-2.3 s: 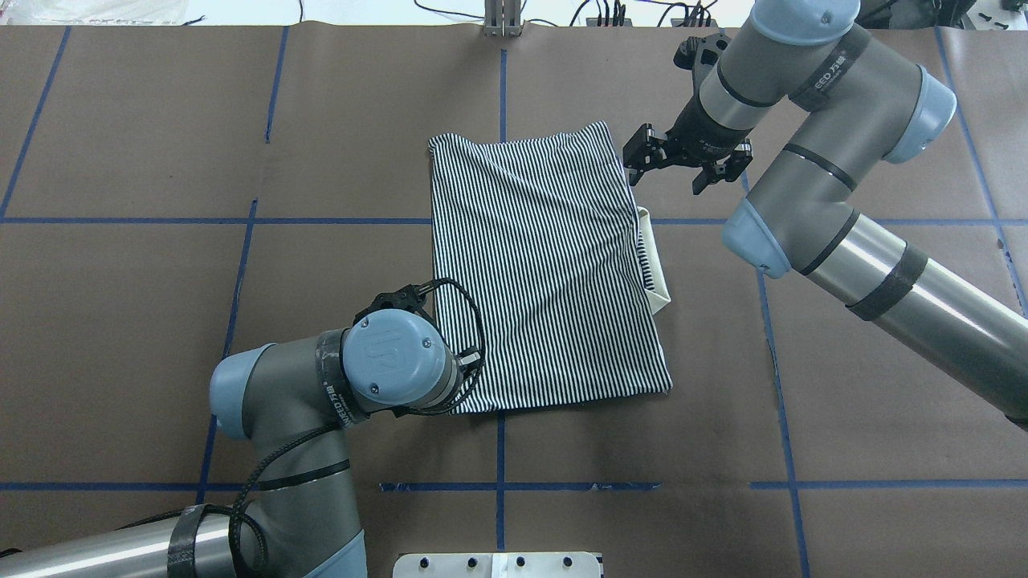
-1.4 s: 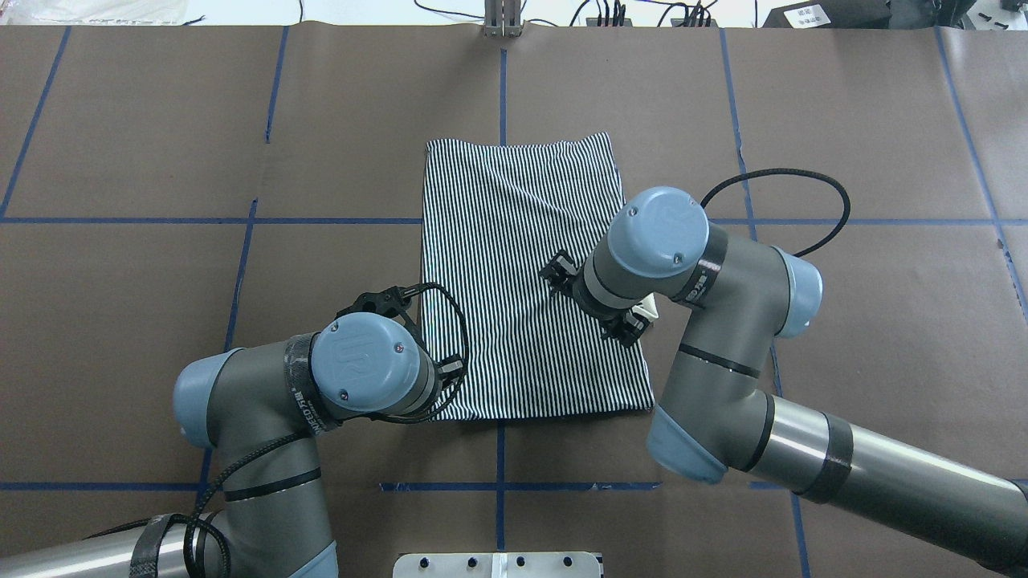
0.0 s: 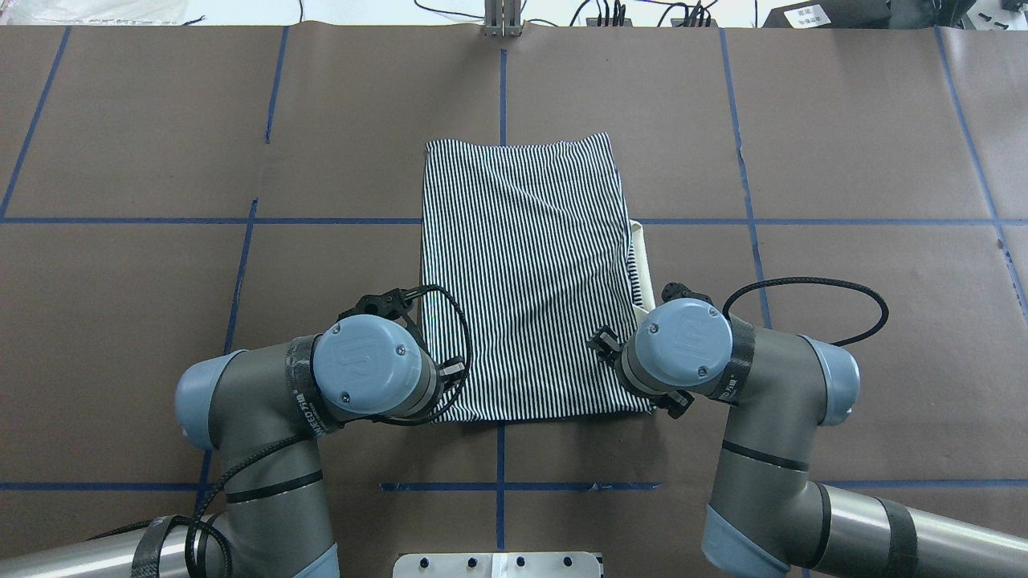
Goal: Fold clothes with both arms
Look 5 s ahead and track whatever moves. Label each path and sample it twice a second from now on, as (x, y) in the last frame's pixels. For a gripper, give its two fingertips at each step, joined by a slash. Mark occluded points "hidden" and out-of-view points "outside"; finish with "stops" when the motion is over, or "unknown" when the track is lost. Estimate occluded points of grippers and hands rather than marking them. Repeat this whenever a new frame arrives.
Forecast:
striped shirt: (532, 281) (532, 281) (532, 281) (532, 281) (532, 283) (532, 285) (525, 303) (508, 348) (497, 352) (485, 318) (487, 298)
robot's left gripper: (430, 393)/(431, 393) (430, 393)/(431, 393) (431, 393)/(432, 393) (431, 393)/(432, 393) (432, 393)/(433, 392) (433, 392)/(434, 392) (431, 417)/(432, 417) (435, 491)/(437, 491) (437, 490)/(439, 490) (415, 406)/(416, 406) (395, 346)/(396, 345)
robot's right gripper: (606, 358)/(653, 397) (606, 352)/(658, 384) (609, 354)/(662, 383) (610, 356)/(654, 381) (625, 366)/(635, 372) (627, 367)/(629, 368) (625, 368)/(627, 369) (623, 405)/(626, 406) (599, 409)/(601, 411) (571, 325)/(574, 326) (543, 261)/(545, 263)

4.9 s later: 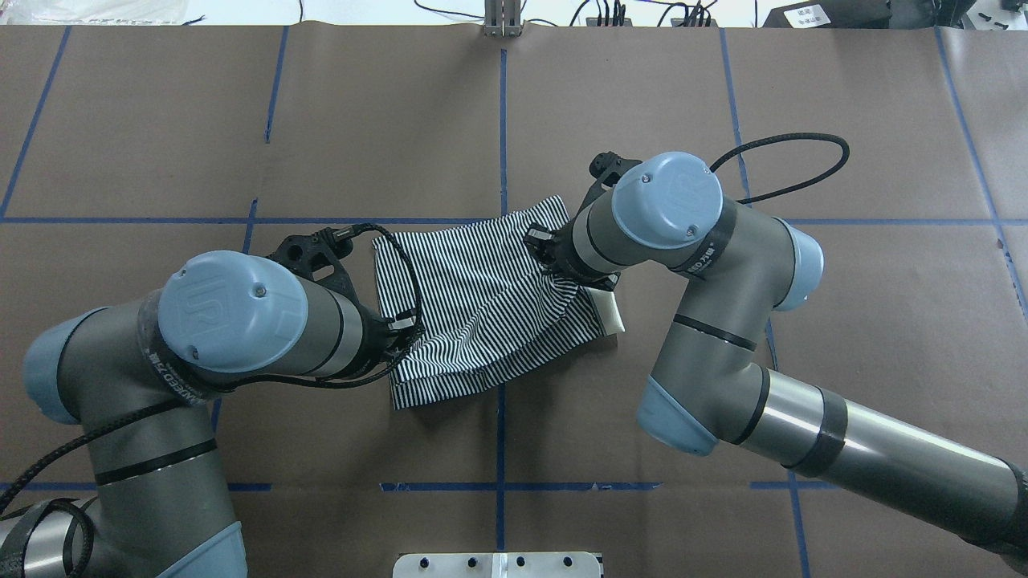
striped shirt: (487, 299) (487, 292) (482, 288) (480, 286) (480, 286) (480, 286) (480, 286) (480, 286) (480, 286) (480, 284) (485, 276)
robot's left gripper: (396, 352)/(397, 351) (402, 312)/(403, 311) (385, 262)/(387, 261) (343, 195)/(383, 180) (329, 196)/(384, 174) (384, 282)/(437, 252) (429, 298)/(478, 265) (452, 292)/(499, 259) (467, 286)/(513, 252) (471, 263)/(515, 229) (479, 237)/(522, 201)
robot's right gripper: (547, 269)/(550, 270) (536, 231)/(539, 232) (541, 221)/(544, 222) (539, 165)/(563, 180) (562, 126)/(611, 153) (614, 124)/(669, 143) (623, 121)/(678, 139) (629, 124)/(683, 142) (634, 127)/(689, 145) stops

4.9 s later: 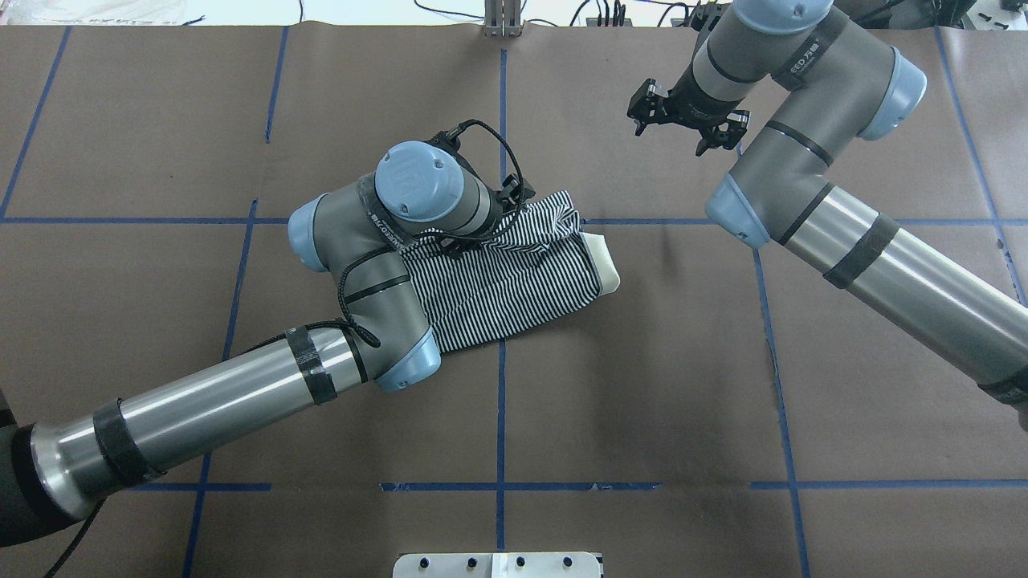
robot's left gripper: (478, 241)/(521, 206) (480, 212)/(522, 176) (466, 169)/(508, 133) (371, 126)/(420, 98) (148, 73)/(210, 66) outside/(2, 64) outside outside outside outside outside
robot's right gripper: (640, 131)/(695, 149) (650, 139)/(706, 157) (671, 143)/(727, 159) (756, 125)/(814, 138) (914, 145)/(974, 147) outside outside outside outside outside outside

